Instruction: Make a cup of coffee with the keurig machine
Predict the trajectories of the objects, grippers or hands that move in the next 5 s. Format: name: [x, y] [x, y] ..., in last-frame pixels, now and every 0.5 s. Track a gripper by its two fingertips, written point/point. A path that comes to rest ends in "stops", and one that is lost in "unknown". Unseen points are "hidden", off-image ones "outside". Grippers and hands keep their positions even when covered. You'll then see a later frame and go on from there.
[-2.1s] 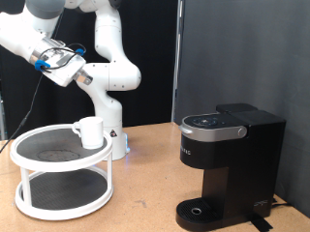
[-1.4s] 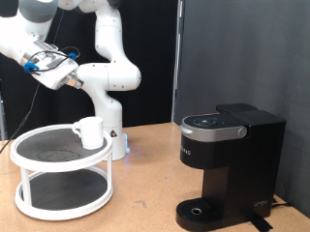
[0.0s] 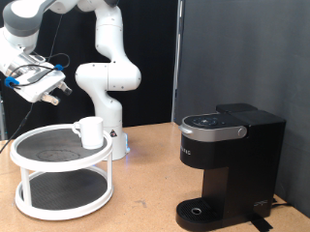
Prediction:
gripper: [69, 95]/[61, 102] [71, 104]/[60, 111] [74, 116]/[65, 123] [77, 122]/[68, 129] [79, 124]/[70, 132] [81, 124]/[73, 132] [78, 120]/[70, 128] [76, 121]/[70, 126] [73, 123]/[73, 123] [73, 123]/[73, 123] [75, 120]/[70, 124]

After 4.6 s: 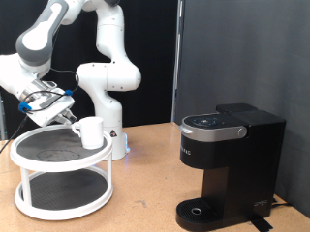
white mug: [90, 132] [90, 132] [90, 132] [90, 132] [90, 132] [90, 133] [89, 133] [88, 118] [90, 111] [106, 117] [128, 122]
gripper: [73, 123]/[73, 123] [75, 120]/[70, 125] [77, 120]/[67, 128] [80, 121]/[69, 129] [81, 122]/[70, 130] [78, 125]/[75, 127] [77, 125]/[77, 125] [77, 113]/[77, 113] [75, 104]/[75, 104] [93, 111]/[93, 111] [117, 114]/[117, 114]

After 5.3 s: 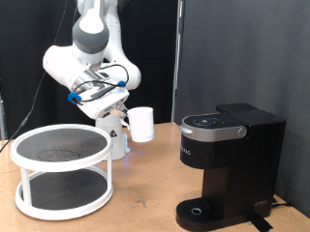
white mug: [140, 124] [143, 135] [150, 155] [157, 170] [168, 177] [182, 183] [190, 190] [191, 194] [192, 196] stops
gripper: [127, 116]/[127, 116] [129, 123]/[129, 123] [139, 144]/[139, 144] [144, 159]/[144, 159] [156, 166]/[156, 166] [170, 171]/[170, 171] [177, 177]/[177, 177] [178, 181]/[178, 181] [179, 183]/[179, 183] [181, 183]/[181, 183] [183, 183]/[181, 186]

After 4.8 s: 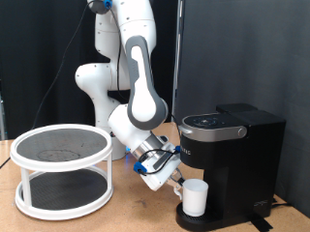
gripper: [182, 184]/[182, 184] [180, 179]/[175, 188] [166, 166]/[161, 179] [163, 157]/[159, 170] [163, 138]/[160, 151] [164, 126]/[161, 138] [167, 104]/[167, 112] [171, 77]/[170, 83] [176, 67]/[175, 69] [187, 63]/[194, 53] [194, 66]/[203, 55]

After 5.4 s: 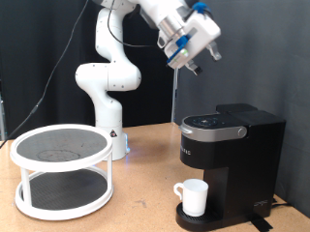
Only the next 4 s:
gripper: [202, 72]/[216, 62] [204, 78]/[222, 72] [196, 86]/[216, 83] [196, 91]/[215, 88] [197, 96]/[213, 95] [203, 104]/[206, 104] [202, 110]/[202, 110] [203, 114]/[203, 114] [203, 119]/[203, 119]

